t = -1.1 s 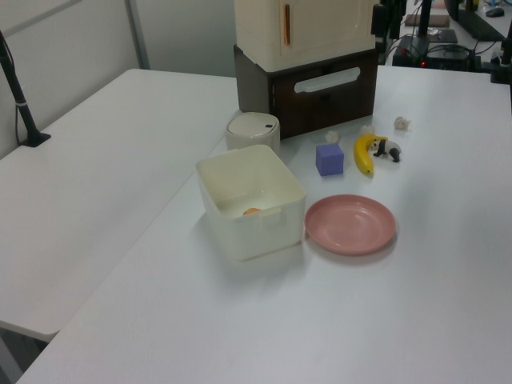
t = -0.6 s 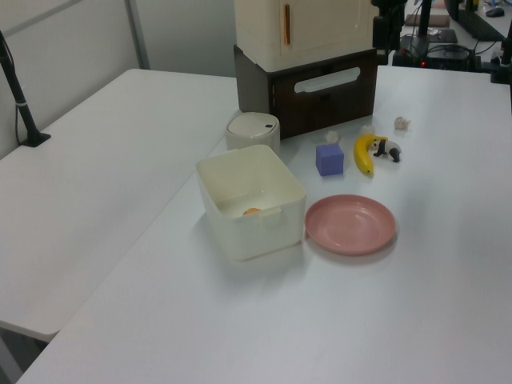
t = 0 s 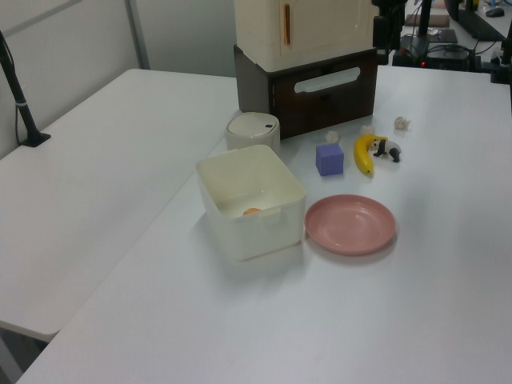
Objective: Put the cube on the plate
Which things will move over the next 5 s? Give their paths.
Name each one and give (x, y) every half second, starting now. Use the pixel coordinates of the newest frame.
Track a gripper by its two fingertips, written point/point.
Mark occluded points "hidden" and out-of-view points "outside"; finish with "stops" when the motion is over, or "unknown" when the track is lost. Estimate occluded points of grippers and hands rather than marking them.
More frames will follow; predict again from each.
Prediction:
gripper: (396, 50)/(384, 64) (396, 54)/(385, 68) (392, 77)/(384, 93) (357, 98)/(353, 117) (336, 120)/(337, 141) (334, 134)/(337, 154) (331, 146)/(335, 163) (329, 145)/(333, 161) (332, 143)/(336, 160) (335, 142)/(338, 159) (333, 157)/(336, 171)

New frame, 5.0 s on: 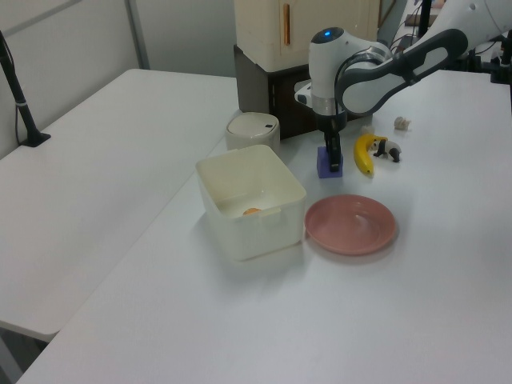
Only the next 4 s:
purple cube: (330, 162) (324, 151) (326, 181) (332, 217) (341, 223) stops
gripper: (333, 157)/(336, 171) (328, 146)/(330, 160) (329, 172)/(334, 188) (333, 210)/(340, 229) (340, 199)/(348, 226) (337, 185)/(343, 212) (355, 117)/(355, 139) (370, 80)/(363, 99) (374, 72)/(363, 89)

